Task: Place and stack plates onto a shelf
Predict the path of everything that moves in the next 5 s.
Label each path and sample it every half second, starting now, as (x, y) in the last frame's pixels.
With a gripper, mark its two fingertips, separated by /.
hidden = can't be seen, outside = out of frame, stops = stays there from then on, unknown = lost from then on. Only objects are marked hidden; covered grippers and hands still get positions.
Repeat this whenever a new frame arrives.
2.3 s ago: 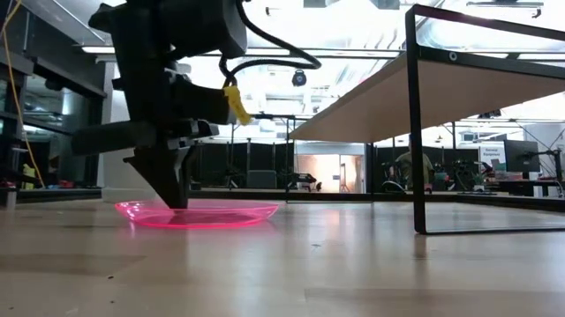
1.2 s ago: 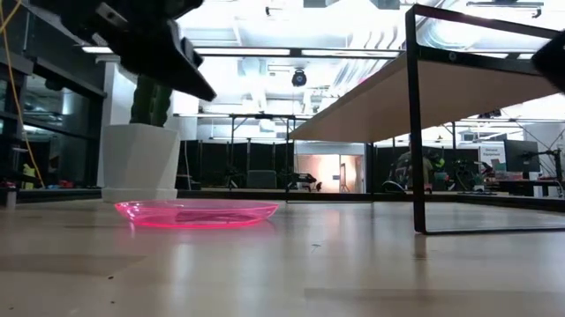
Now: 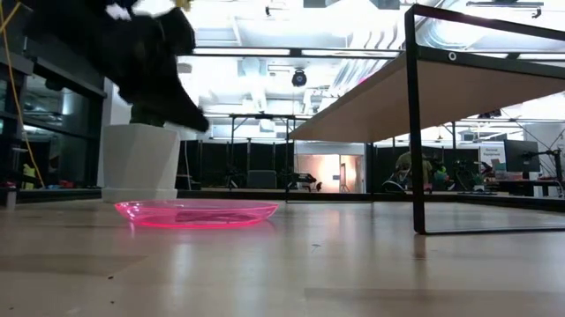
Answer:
translucent pink plate: (197, 213) (193, 216) (189, 218) (186, 220) (186, 220) (202, 213) (265, 219) (248, 218) (216, 189) (245, 113) (284, 17)
robot's left gripper: (208, 129)/(208, 125) (202, 203)/(205, 201) (203, 210)/(204, 208) (204, 183)/(204, 183) (206, 182)/(206, 177) (199, 213)/(199, 208) (207, 212)/(206, 206) (207, 210)/(206, 208) (230, 179)/(230, 179) (231, 105)/(231, 105) (262, 20)/(262, 20)

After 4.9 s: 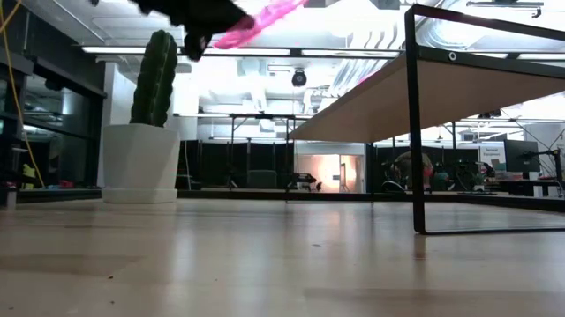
translucent pink plate: (263, 14) (366, 29) (394, 42) (413, 57) (394, 76) (394, 76) (394, 76) (394, 76) (370, 104) (330, 152) (290, 199)
robot's left gripper: (253, 27)/(253, 27) (320, 33)/(320, 33) (366, 43)/(366, 43) (369, 54)/(369, 54) (369, 54)/(374, 48) (341, 43)/(348, 35) (314, 102)/(314, 102) (332, 82)/(332, 82) (345, 75)/(345, 75) (353, 69)/(353, 69) (299, 37)/(299, 37)

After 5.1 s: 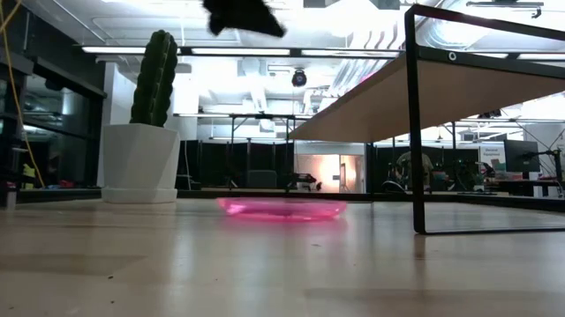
translucent pink plate: (282, 209) (281, 209) (281, 209) (270, 188) (256, 162) (319, 86) (375, 29) (404, 50) (421, 65) (420, 70) (419, 75)
robot's left gripper: (284, 35)/(284, 35) (231, 151)/(232, 149) (225, 206)/(237, 202) (235, 211)/(239, 210) (236, 141)/(236, 141) (249, 27)/(249, 27) (340, 32)/(340, 32) (373, 59)/(373, 59) (375, 60)/(377, 58) (365, 58)/(374, 49) outside

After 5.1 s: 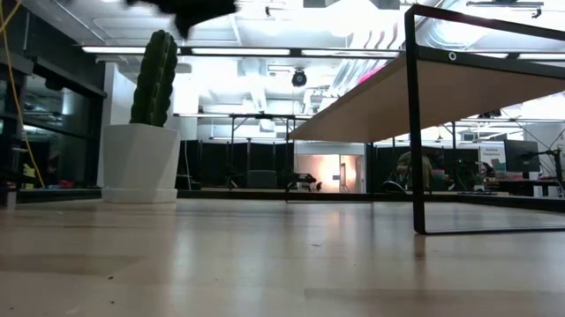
robot's left gripper: (244, 5)/outside (164, 57)/(164, 57) (153, 71)/(153, 71) (153, 72)/(153, 72) (153, 74)/(153, 74) (153, 74)/(153, 74) (152, 79)/(152, 79) stops
robot's right gripper: outside outside outside (412, 43)/(412, 43) (388, 11)/(388, 11) (450, 17)/(450, 17) (456, 70)/(456, 70) (454, 78)/(454, 78) stops

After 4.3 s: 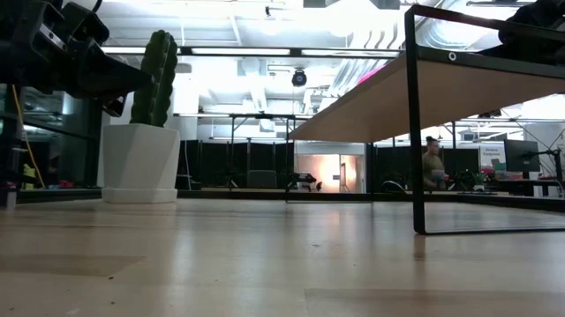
robot's left gripper: (152, 79)/(152, 79) (152, 79)/(152, 79) (152, 79)/(152, 79) (152, 79)/(152, 79) (152, 79)/(152, 79) (152, 79)/(152, 79) (147, 70)/(147, 70) (138, 30)/(138, 30) (134, 21)/(134, 20) (135, 26)/(135, 26) (135, 26)/(135, 26)

